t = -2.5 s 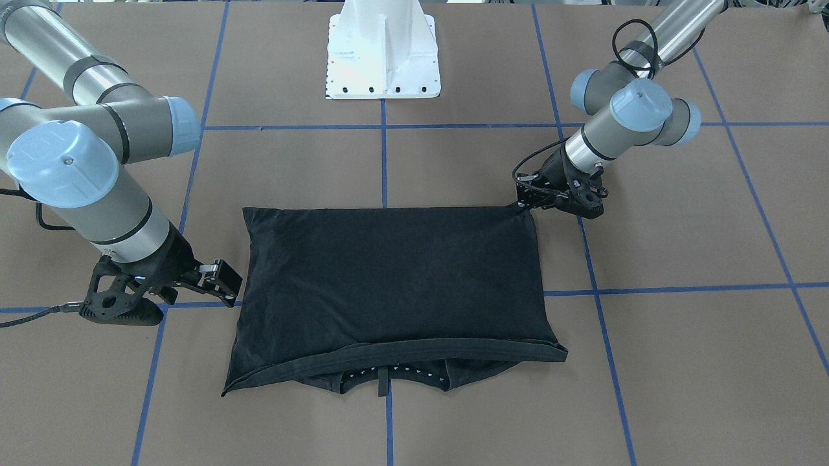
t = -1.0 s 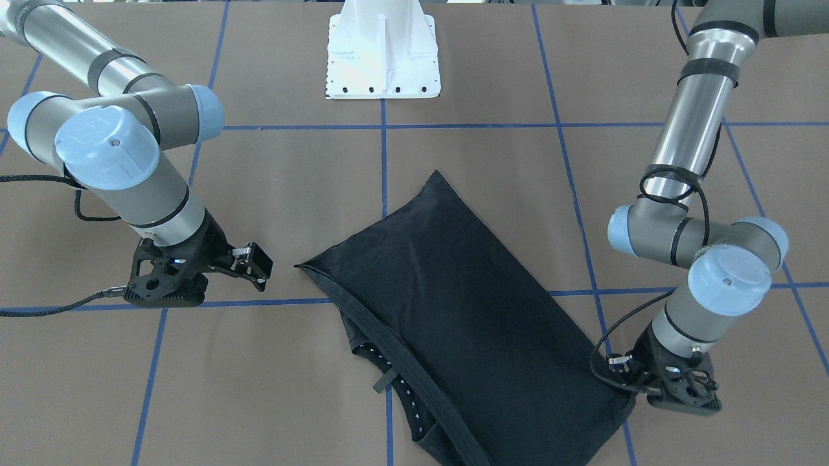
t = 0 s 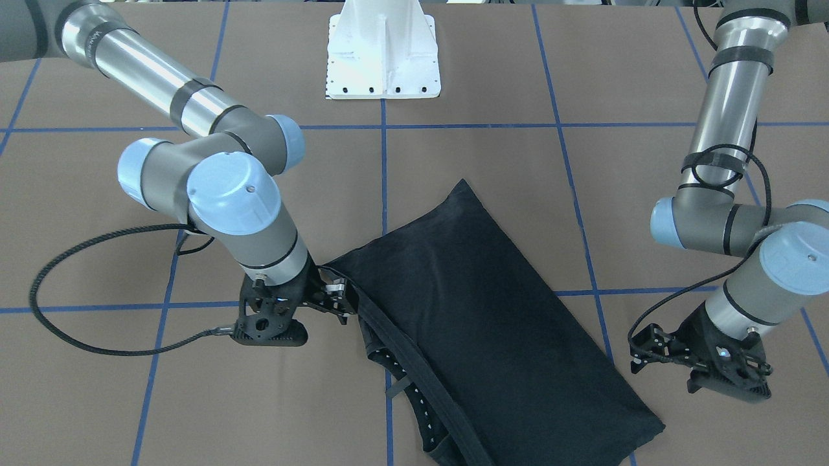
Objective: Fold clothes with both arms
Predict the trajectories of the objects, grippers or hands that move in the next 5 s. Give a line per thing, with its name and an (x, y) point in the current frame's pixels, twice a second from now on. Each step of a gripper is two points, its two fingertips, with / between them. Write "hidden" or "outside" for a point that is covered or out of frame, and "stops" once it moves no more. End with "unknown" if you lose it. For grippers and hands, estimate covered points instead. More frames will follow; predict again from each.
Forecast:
black T-shirt: (491, 344) (491, 344) (491, 344) (491, 344) (491, 344) (490, 342) (490, 339) (450, 321) (420, 306) (416, 304) (413, 303)
robot's right gripper: (340, 318)/(286, 318) (398, 353)/(347, 351) (399, 350)/(363, 348) (396, 349)/(365, 347) (389, 350)/(369, 349) (381, 349)/(379, 349) (383, 325)/(381, 325) (354, 258)/(353, 258) (328, 233)/(326, 233) (327, 230)/(323, 230) (347, 227)/(311, 228)

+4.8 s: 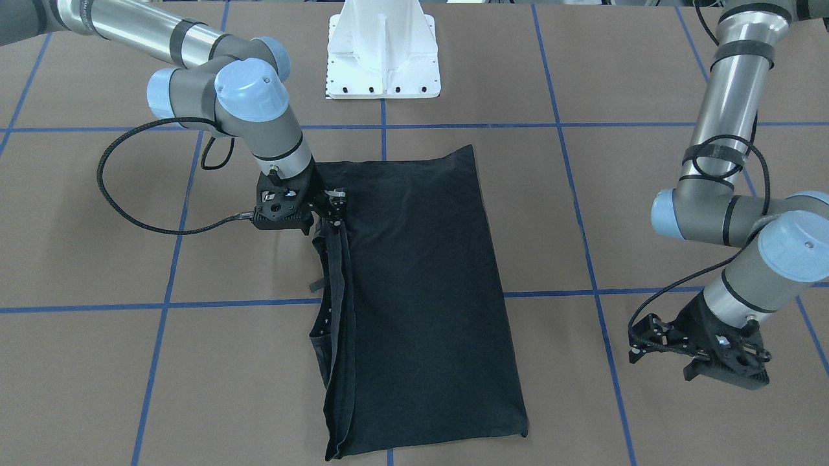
robot's right gripper: (335, 231)/(311, 232) (366, 217)/(320, 218) (361, 213)/(316, 214) (351, 215)/(308, 217) (336, 224)/(293, 227) (298, 223)/(253, 227) (278, 213)/(231, 217) (328, 240)/(279, 244) (359, 307)/(312, 312) (346, 326)/(298, 332) (327, 331)/(278, 339)

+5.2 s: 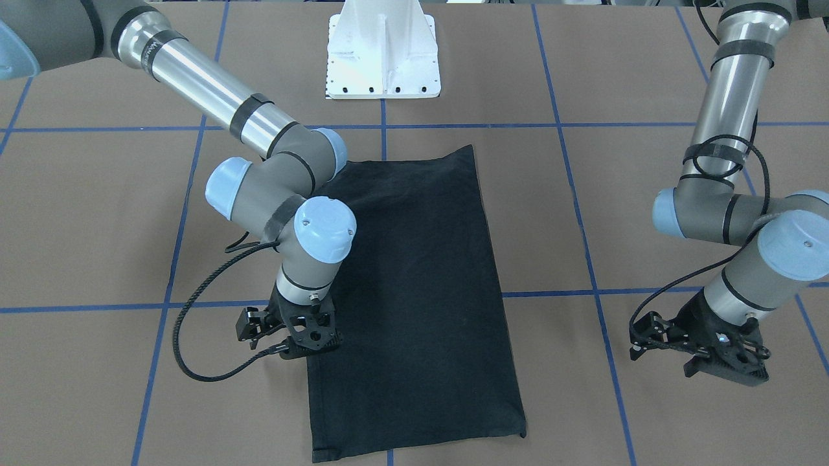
robot's left gripper: (683, 372)/(633, 356) (680, 372)/(630, 356) (651, 354)/(603, 342) (577, 270)/(537, 260) (511, 195)/(476, 185) (488, 170)/(454, 162) (476, 166)/(453, 161) (461, 159)/(458, 158) stops
robot's right gripper: (306, 336)/(256, 344) (259, 332)/(206, 344) (284, 314)/(229, 320) (291, 249)/(240, 250) (293, 194)/(247, 195) (284, 181)/(240, 184) (286, 180)/(243, 183) (288, 179)/(245, 182) (310, 174)/(268, 176) (342, 180)/(305, 174) (352, 187)/(320, 177)

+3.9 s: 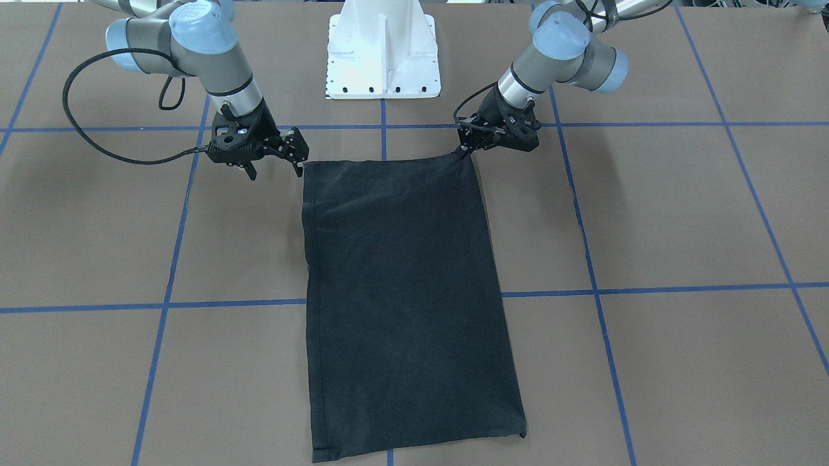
black T-shirt: (407, 304) (407, 304) (407, 304) (407, 304) (407, 304) (407, 304) (407, 294) (404, 274) (398, 254) (391, 233) (387, 227)
robot's left gripper: (461, 158)/(460, 158) (461, 158)/(461, 158) (461, 158)/(460, 158) (461, 158)/(461, 158) (461, 158)/(461, 158) (461, 159)/(461, 158) (459, 153)/(459, 153) (457, 111)/(457, 111) (451, 66)/(451, 66) (448, 97)/(448, 97) (450, 157)/(449, 157)
robot's right gripper: (299, 176)/(256, 179) (335, 177)/(296, 173) (349, 184)/(316, 175) (357, 192)/(328, 182) (360, 191)/(335, 183) (350, 187)/(348, 187) (353, 179)/(351, 179) (344, 134)/(342, 134) (337, 80)/(335, 80) (340, 106)/(338, 106) (355, 174)/(354, 174)

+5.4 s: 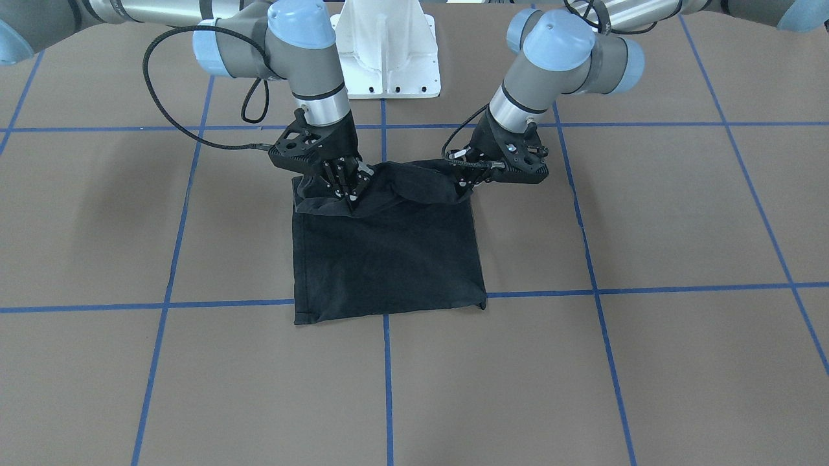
black T-shirt: (387, 242) (387, 247) (386, 253) (386, 259) (387, 265) stops
robot's left gripper: (461, 192)/(460, 192) (472, 214)/(471, 214) (471, 241)/(470, 241) (479, 261)/(478, 261) (480, 271)/(471, 272) (512, 278)/(465, 279) (527, 276)/(479, 272) (528, 275)/(480, 270) (527, 271)/(479, 266) (527, 265)/(479, 258) (542, 256)/(494, 249)
robot's right gripper: (353, 208)/(351, 207) (338, 236)/(336, 236) (341, 249)/(339, 248) (342, 266)/(340, 265) (345, 283)/(342, 281) (362, 293)/(324, 280) (396, 256)/(349, 245) (377, 263)/(363, 260) (341, 305)/(341, 305) (330, 353)/(330, 353) (328, 351)/(323, 350)

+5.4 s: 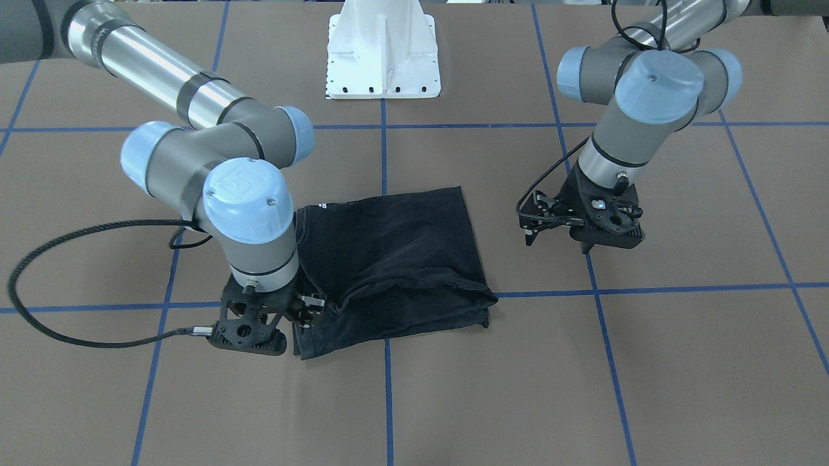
robot's left gripper: (582, 250)/(531, 242) (707, 242)/(650, 230) outside/(784, 197) outside outside outside outside outside stops
robot's right gripper: (299, 329)/(266, 324) (178, 277)/(118, 278) (27, 232)/outside outside outside stops

